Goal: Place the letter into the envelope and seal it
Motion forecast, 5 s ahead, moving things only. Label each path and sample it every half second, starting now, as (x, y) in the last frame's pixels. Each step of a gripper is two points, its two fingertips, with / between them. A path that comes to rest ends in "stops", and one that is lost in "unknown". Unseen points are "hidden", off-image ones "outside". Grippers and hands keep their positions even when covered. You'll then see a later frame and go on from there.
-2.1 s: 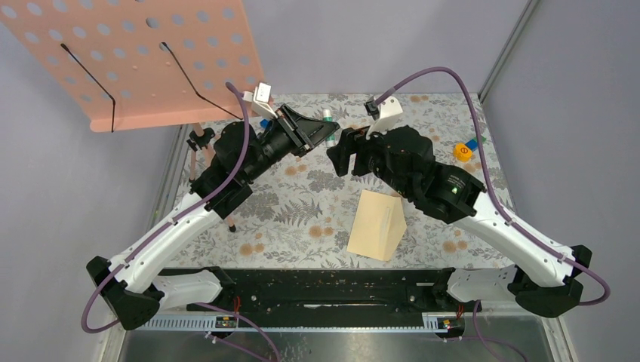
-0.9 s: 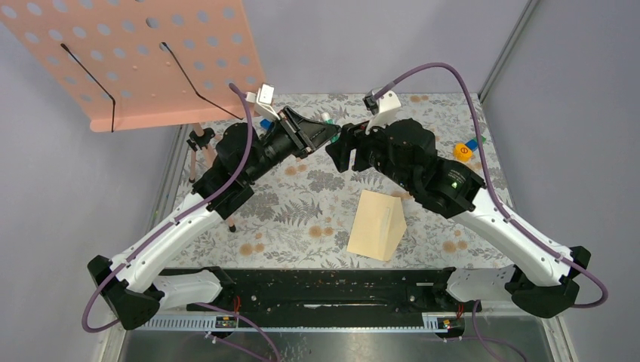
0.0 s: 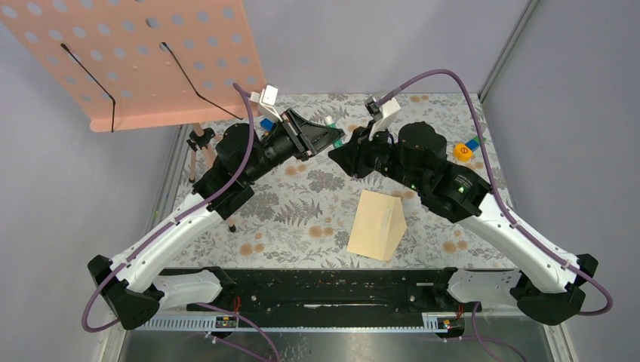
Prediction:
green and white glue stick: (334, 133) (334, 127) (338, 137) (342, 147) (338, 143) (337, 142) (340, 149) (347, 173) (356, 188) (360, 194) (361, 198)
robot's left gripper: (340, 132)/(343, 131) (343, 127)/(344, 128) (349, 136)/(348, 138) (351, 144)/(351, 145) (347, 140)/(347, 141) (346, 139)/(346, 140) (346, 140)/(347, 141) (337, 140)/(350, 149) (342, 167)/(359, 173) (345, 177)/(358, 183) (352, 188)/(364, 191)
robot's right gripper: (330, 151)/(335, 148) (325, 151)/(325, 148) (329, 162)/(325, 159) (343, 168)/(333, 161) (341, 161)/(332, 154) (335, 156)/(331, 154) (334, 158)/(331, 157) (345, 186)/(345, 183) (358, 200)/(360, 196) (362, 206)/(364, 202) (362, 208)/(364, 204)

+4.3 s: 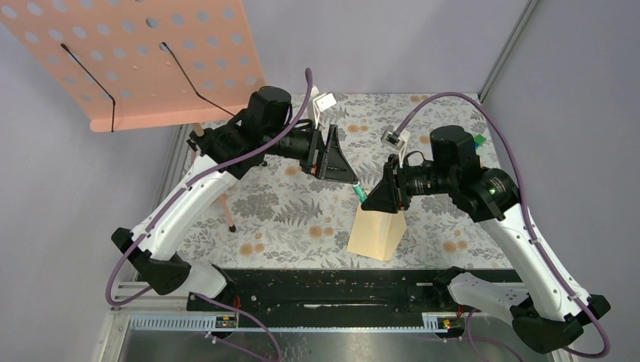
green and white glue stick: (360, 193) (361, 197) (361, 200) (362, 204) (367, 194) (370, 181) (364, 159) stops
robot's left gripper: (343, 173)/(358, 179) (349, 184)/(361, 188) (354, 193)/(363, 195) (359, 199)/(362, 200) (362, 201)/(364, 201) (368, 176)/(369, 176) (362, 158)/(364, 158) stops
robot's right gripper: (361, 205)/(363, 201) (361, 207)/(364, 203) (362, 208)/(364, 204) (361, 210)/(362, 206) (359, 214)/(368, 201) (372, 198)/(385, 188) (363, 162)/(365, 159) (361, 158)/(361, 157) stops

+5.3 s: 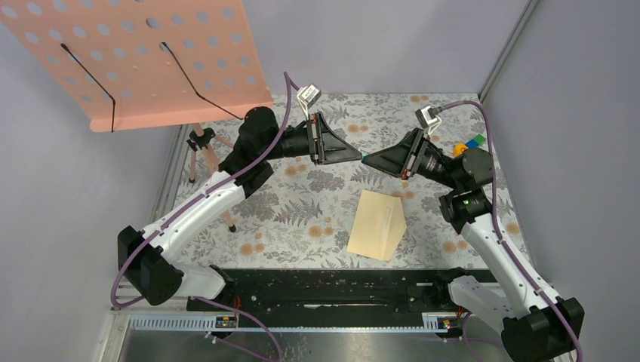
robot's left gripper: (361, 155)/(362, 154) (360, 154)/(361, 153) (352, 157)/(355, 154) (350, 157)/(353, 154) (349, 161)/(352, 159) (352, 162)/(354, 161) (354, 159)/(355, 159) (355, 158)/(356, 157) (355, 155)/(356, 155) (341, 176)/(354, 174) (342, 223)/(359, 225)
robot's right gripper: (365, 157)/(363, 157) (363, 155)/(362, 156) (364, 161)/(363, 162) (363, 164)/(363, 164) (363, 164)/(362, 164) (363, 164)/(362, 164) (363, 162)/(361, 162) (360, 158)/(358, 159) (357, 156)/(355, 157) (379, 166)/(382, 167) (398, 217)/(404, 218)

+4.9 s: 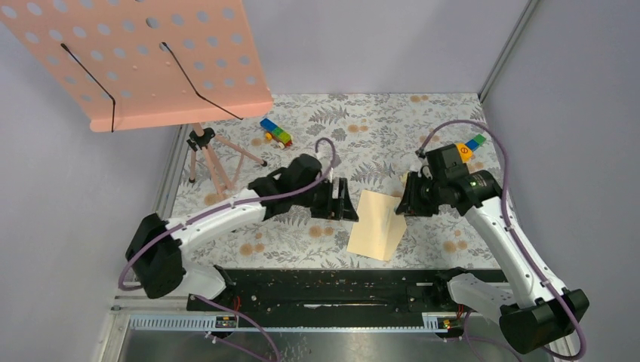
green and white glue stick: hidden hidden hidden hidden hidden hidden (397, 216) (397, 217) (393, 218) (380, 221) (371, 219)
cream envelope: (377, 226) (377, 226) (378, 227) (378, 228) (377, 227) (366, 227) (354, 228) (355, 228) (367, 227) stops
robot's left gripper: (341, 218)/(358, 219) (365, 208)/(380, 207) (363, 211)/(376, 206) (355, 217)/(368, 212) (370, 196)/(382, 190) (344, 210)/(356, 204) (319, 225)/(332, 221) (313, 233)/(326, 231) (339, 228)/(350, 226) (340, 228)/(346, 226) (336, 231)/(342, 229)
robot's right gripper: (397, 212)/(403, 213) (396, 225)/(402, 227) (387, 222)/(392, 224) (383, 216)/(389, 218) (391, 211)/(396, 213) (396, 222)/(402, 224) (396, 216)/(402, 217) (395, 217)/(401, 218) (395, 218)/(400, 220) (375, 223)/(381, 224) (366, 222)/(371, 223)

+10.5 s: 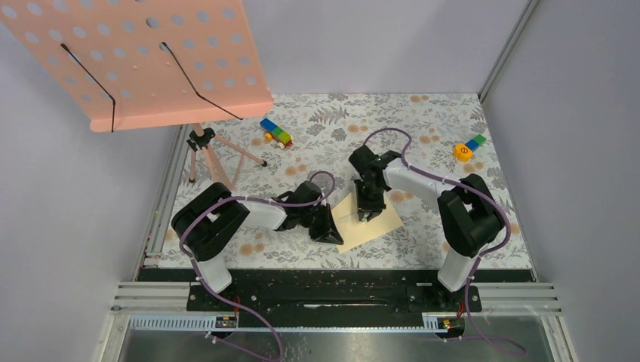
green and white glue stick: (365, 216) (369, 217) (371, 216) (376, 213) (378, 193) hidden hidden hidden (382, 215) (373, 215) (370, 215)
robot's right gripper: (361, 219)/(366, 220) (365, 219)/(371, 220) (361, 221)/(367, 221) (372, 216)/(377, 216) (377, 187)/(383, 189) (384, 175)/(387, 178) (385, 183)/(388, 187) (389, 192)/(393, 195) (377, 216)/(383, 217) (368, 216)/(374, 216) (366, 216)/(372, 216)

